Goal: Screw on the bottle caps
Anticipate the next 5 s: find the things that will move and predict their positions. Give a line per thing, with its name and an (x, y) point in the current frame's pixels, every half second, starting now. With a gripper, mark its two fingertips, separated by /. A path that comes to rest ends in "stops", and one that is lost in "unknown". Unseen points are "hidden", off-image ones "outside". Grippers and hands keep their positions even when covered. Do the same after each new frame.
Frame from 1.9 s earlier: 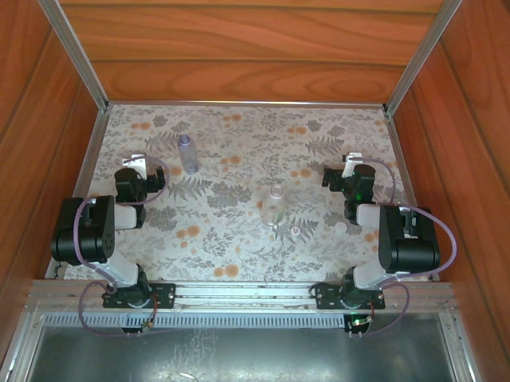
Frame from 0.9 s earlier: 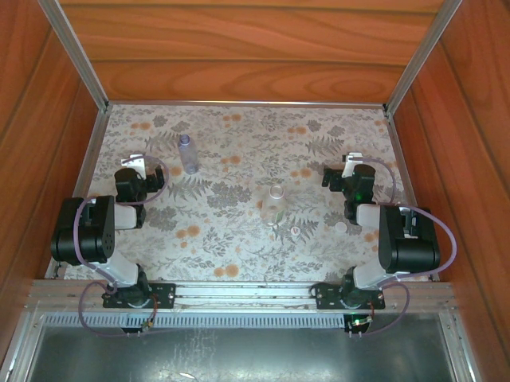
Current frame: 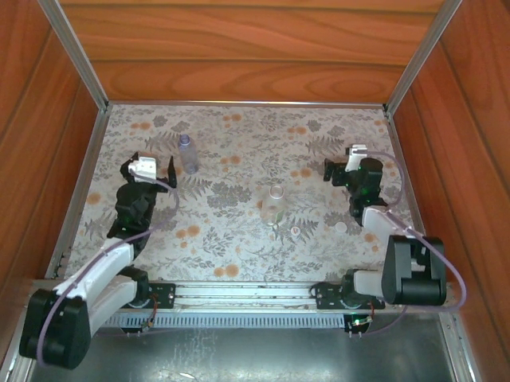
clear bottle with green label: (273, 206) (273, 206) (273, 206) (273, 205) (273, 204) (273, 204) (275, 203) (277, 202) (277, 202) (277, 193) (277, 191)
robot's left gripper: (139, 153)/(171, 157) (209, 180)/(231, 200) (255, 191)/(268, 217) (269, 193)/(279, 216) (274, 194)/(283, 214) (276, 196)/(283, 212) (280, 194)/(286, 210) (281, 194)/(286, 210) (281, 194)/(286, 210) (281, 185)/(286, 201) (281, 180)/(287, 198)
robot's right gripper: (326, 160)/(352, 160) (319, 161)/(343, 163) (313, 165)/(336, 167) (315, 166)/(340, 168) (316, 167)/(340, 169) (320, 165)/(344, 171) (331, 199)/(355, 213) (332, 222)/(348, 233) (335, 223)/(345, 230) (319, 209)/(331, 214) (309, 201)/(326, 207)

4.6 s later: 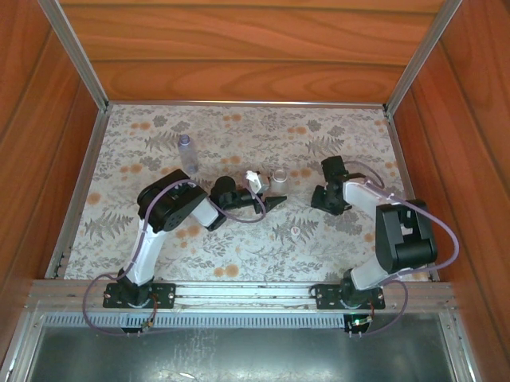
large white bottle cap: hidden hidden hidden hidden hidden hidden (317, 199) hidden (280, 173) stops
robot's right gripper: (315, 204)/(327, 209) (309, 199)/(327, 205) (310, 202)/(325, 207) (312, 203)/(324, 207) (313, 204)/(324, 207) (313, 199)/(324, 201) (311, 189)/(323, 189) (300, 171)/(313, 171) (278, 168)/(291, 165) (274, 172)/(286, 169) (276, 174)/(287, 170)

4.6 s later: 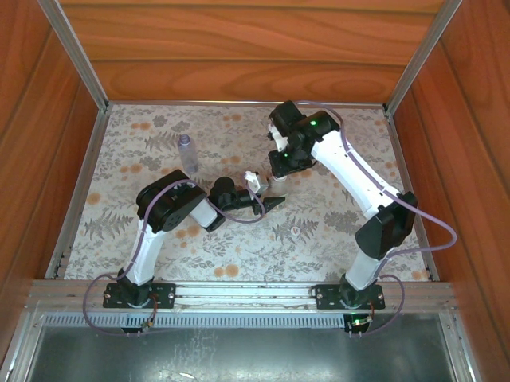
clear bottle with green label: (277, 191) (277, 191) (277, 191) (277, 191) (277, 191) (277, 189) (271, 189) (262, 191) (253, 195) (244, 198) (243, 197)
large white bottle cap: (280, 175) (280, 175) (280, 175) (280, 174) (280, 174) (279, 171) (275, 172) (270, 178) (266, 184) (261, 191) (261, 191)
robot's left gripper: (279, 183)/(284, 198) (279, 183)/(284, 198) (279, 183)/(284, 198) (279, 183)/(284, 198) (279, 183)/(284, 198) (278, 182)/(284, 196) (274, 183)/(280, 198) (260, 182)/(265, 200) (252, 188)/(257, 206) stops
robot's right gripper: (275, 173)/(287, 170) (276, 174)/(287, 170) (271, 171)/(289, 166) (281, 165)/(292, 165) (281, 168)/(285, 168) (284, 187)/(286, 187) (281, 180)/(295, 173) (275, 209)/(278, 185) (262, 201)/(263, 179) (262, 200)/(262, 183) (261, 198)/(262, 185)

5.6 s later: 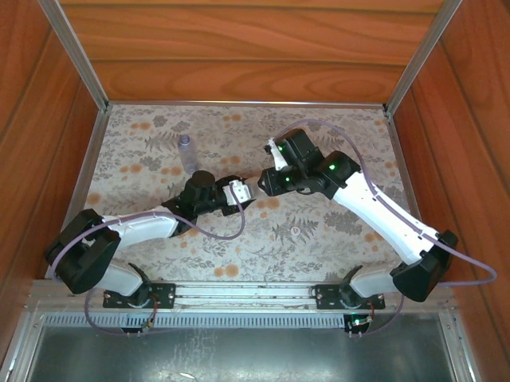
clear bottle with green label: (245, 190) (243, 194) (237, 201) (231, 203) (228, 201) (228, 198) (226, 197) (228, 205) (227, 212) stops
large white bottle cap: (262, 185) (260, 188) (255, 201) (249, 203) (245, 200) (243, 196) (241, 196) (244, 207) (243, 214) stops
robot's left gripper: (249, 180)/(254, 197) (246, 181)/(251, 199) (239, 192)/(242, 211) (236, 194)/(238, 213) (233, 194)/(235, 214) (229, 188)/(231, 207) (225, 186)/(227, 204) (230, 196)/(231, 215) (232, 202)/(231, 220) stops
robot's right gripper: (259, 185)/(270, 182) (255, 191)/(270, 178) (268, 209)/(266, 184) (259, 216)/(253, 194) (252, 211)/(248, 196) (245, 202)/(247, 189) (236, 197)/(250, 188) (255, 217)/(256, 191) (251, 224)/(245, 202) (246, 222)/(242, 208) (243, 217)/(246, 204)

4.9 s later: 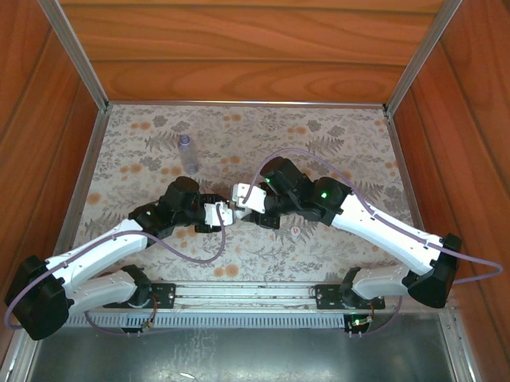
clear bottle with green label: (227, 211) (232, 208) (245, 209) (251, 193) (257, 176) (268, 148) (270, 138) (271, 128) stops
large white bottle cap: (242, 213) (244, 205) (245, 193) (252, 175) (259, 158) (270, 130) (272, 120) (273, 110) stops
robot's left gripper: (231, 203)/(231, 221) (235, 200)/(236, 218) (249, 201)/(248, 221) (251, 201)/(249, 224) (236, 186)/(245, 216) (223, 180)/(243, 202) (225, 179)/(247, 200) (222, 178)/(245, 197) (195, 169)/(223, 182) (168, 171)/(196, 177) (172, 153)/(200, 158)
robot's right gripper: (243, 218)/(245, 204) (241, 215)/(252, 186) (240, 213)/(249, 185) (240, 215)/(243, 196) (246, 186)/(255, 171) (263, 140)/(277, 134) (265, 121)/(279, 117) (261, 124)/(283, 117) (268, 124)/(294, 114) (257, 156)/(280, 140) (250, 162)/(272, 146)

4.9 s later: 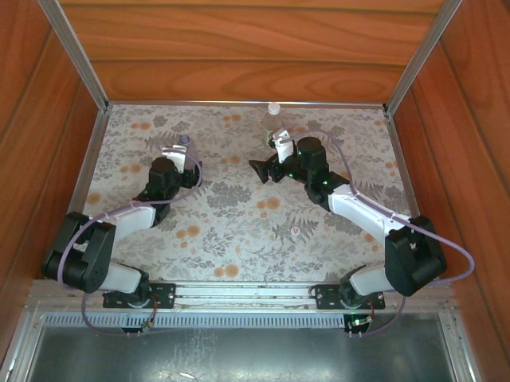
bluish plastic bottle: (188, 155) (188, 154) (204, 165) (220, 176) (235, 187) (245, 198) (246, 202) (248, 200) stops
robot's left gripper: (173, 156)/(200, 162) (176, 145)/(199, 150) (182, 145)/(197, 148) (195, 149)/(207, 156) (242, 178)/(247, 191) (251, 188)/(253, 204) (247, 192)/(252, 213) (248, 188)/(254, 207) stops
robot's right gripper: (250, 161)/(272, 145) (250, 163)/(271, 147) (250, 163)/(270, 148) (254, 165)/(274, 150) (282, 192)/(306, 181) (294, 209)/(316, 207) (291, 209)/(314, 207) (290, 208)/(313, 205) (290, 209)/(313, 206) (279, 203)/(301, 199) (261, 186)/(282, 182)

